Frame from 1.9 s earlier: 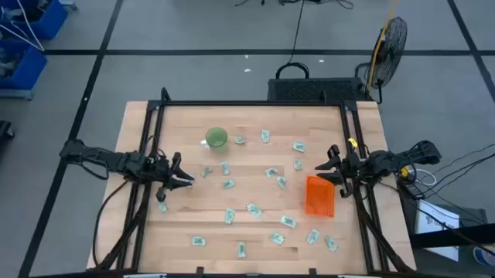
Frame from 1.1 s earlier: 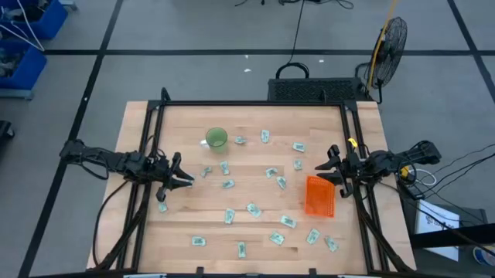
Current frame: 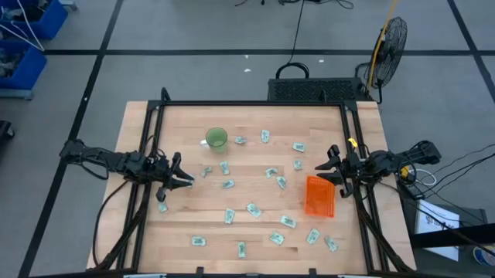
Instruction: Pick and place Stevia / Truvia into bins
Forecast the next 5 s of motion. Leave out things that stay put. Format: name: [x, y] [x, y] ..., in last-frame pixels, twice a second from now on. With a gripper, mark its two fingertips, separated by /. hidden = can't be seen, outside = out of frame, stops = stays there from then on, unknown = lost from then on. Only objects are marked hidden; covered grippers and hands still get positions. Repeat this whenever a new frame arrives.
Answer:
robot's left gripper: [193, 181]/[192, 185] [193, 181]/[192, 185] [193, 181]/[192, 185] [193, 181]/[192, 185] [195, 174]/[194, 179] [191, 165]/[190, 171] [182, 154]/[180, 158] [168, 141]/[167, 146] [156, 116]/[155, 122] [156, 117]/[154, 122] [160, 108]/[160, 113]
robot's right gripper: [318, 173]/[316, 168] [318, 173]/[316, 168] [318, 173]/[316, 168] [318, 173]/[316, 168] [318, 173]/[316, 168] [318, 173]/[316, 168] [318, 173]/[316, 168] [339, 141]/[338, 136] [322, 122]/[321, 116] [291, 126]/[293, 120] [272, 134]/[273, 129]

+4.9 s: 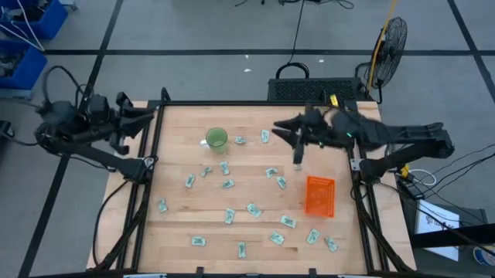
green and white sweetener packet: [298, 164] [298, 164] hidden hidden hidden hidden hidden hidden [324, 198] stops
robot's left gripper: [158, 111]/[158, 116] [174, 114]/[176, 120] [175, 113]/[176, 119] [175, 113]/[176, 118] [175, 113]/[176, 118] [175, 113]/[176, 118] [177, 113]/[178, 119] [179, 115]/[181, 120] [182, 116]/[183, 122] stops
robot's right gripper: [273, 129]/[275, 124] [283, 160]/[285, 155] [292, 169]/[294, 165] [294, 168]/[297, 162] [297, 166]/[298, 164] [300, 177]/[300, 177] [323, 198]/[323, 197] [318, 193]/[321, 190] [296, 149]/[300, 144] [297, 150]/[301, 143] [301, 150]/[301, 150]

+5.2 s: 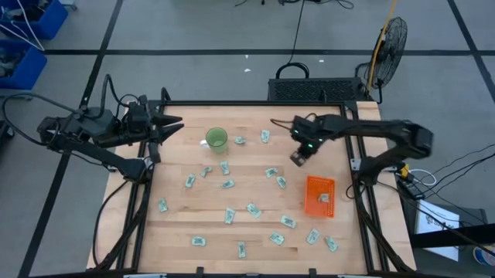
green and white sweetener packet: [265, 136] [265, 136] [265, 136] [265, 136] [265, 136] [265, 136] [265, 137] [273, 161] [323, 186] hidden hidden
robot's left gripper: [184, 119]/[186, 124] [184, 119]/[186, 124] [184, 118]/[186, 124] [184, 119]/[186, 124] [184, 120]/[186, 125] [184, 119]/[186, 125] [184, 120]/[186, 125] [184, 120]/[186, 125] [193, 125]/[195, 130] [213, 137]/[215, 142] [217, 140]/[219, 145]
robot's right gripper: [303, 157]/[303, 157] [320, 191]/[320, 190] [320, 190]/[322, 187] [279, 177]/[281, 175] [258, 141]/[260, 137] [264, 139]/[268, 135] [268, 145]/[270, 144] [271, 165]/[271, 165] [325, 195]/[325, 195] [329, 197]/[330, 196] [319, 196]/[321, 192]

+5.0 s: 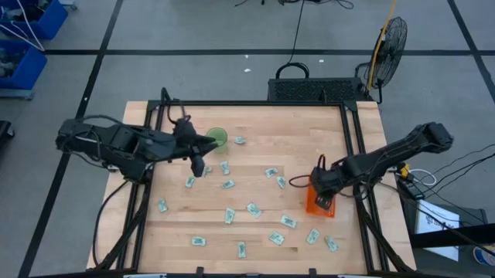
green and white sweetener packet: [162, 205] [162, 205] [162, 205] hidden hidden [163, 211] [163, 213] hidden hidden hidden [301, 181]
robot's left gripper: [217, 140]/[219, 145] [205, 170]/[208, 173] [180, 189]/[185, 190] [150, 198]/[156, 198] [158, 194]/[163, 194] [161, 201]/[166, 202] [159, 210]/[164, 210] [159, 211]/[164, 210] [173, 208]/[173, 208] [250, 176]/[250, 176] [309, 187]/[309, 187]
robot's right gripper: [319, 196]/[321, 192] [285, 156]/[287, 150] [289, 127]/[291, 120] [298, 140]/[299, 134] [290, 148]/[290, 143] [290, 148]/[289, 142] [290, 148]/[289, 142] [290, 148]/[289, 142] [290, 148]/[289, 142] [289, 147]/[289, 142] [297, 115]/[300, 110]

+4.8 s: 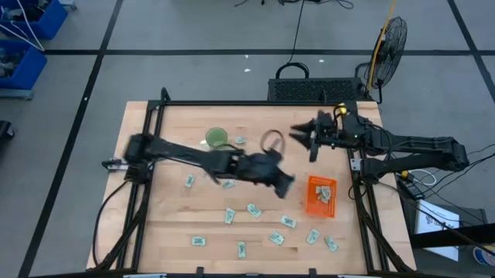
green and white sweetener packet: [292, 178] [316, 186] stops
green and white sweetener packet: hidden hidden hidden hidden [282, 182] [281, 182] [280, 181] [278, 180] [278, 181] [282, 180] [319, 185]
robot's left gripper: [295, 180]/[295, 180] [316, 190]/[316, 190] [317, 189]/[319, 191] [310, 187]/[312, 190] [253, 162]/[253, 162] [235, 113]/[236, 114] [237, 116]/[238, 117] stops
robot's right gripper: [290, 131]/[292, 126] [295, 128]/[296, 122] [293, 132]/[294, 127] [297, 157]/[295, 150] [302, 146]/[302, 139] [286, 187]/[286, 181] [282, 182]/[283, 176] [275, 172]/[277, 167] [278, 178]/[279, 174] [279, 175]/[279, 175] [319, 179]/[319, 179]

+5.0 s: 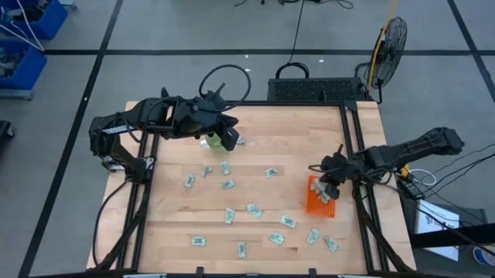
green and white sweetener packet: [271, 172] [271, 172] [271, 172] [270, 172] [268, 171] [283, 176] [307, 184] [316, 188] stops
robot's left gripper: [236, 119]/[238, 120] [237, 119]/[238, 120] [237, 118]/[238, 119] [237, 118]/[238, 119] [237, 118]/[238, 119] [237, 118]/[238, 120] [237, 118]/[238, 120] [237, 118]/[238, 120] [240, 116]/[242, 117] [248, 107]/[249, 109] [249, 106]/[250, 108]
robot's right gripper: [319, 179]/[319, 179] [315, 187]/[316, 183] [283, 172]/[283, 167] [272, 180]/[271, 171] [270, 178]/[270, 172] [267, 169]/[267, 168] [323, 192]/[323, 192] [321, 190]/[321, 186] [291, 168]/[292, 161] [258, 157]/[258, 150] [242, 144]/[243, 137]

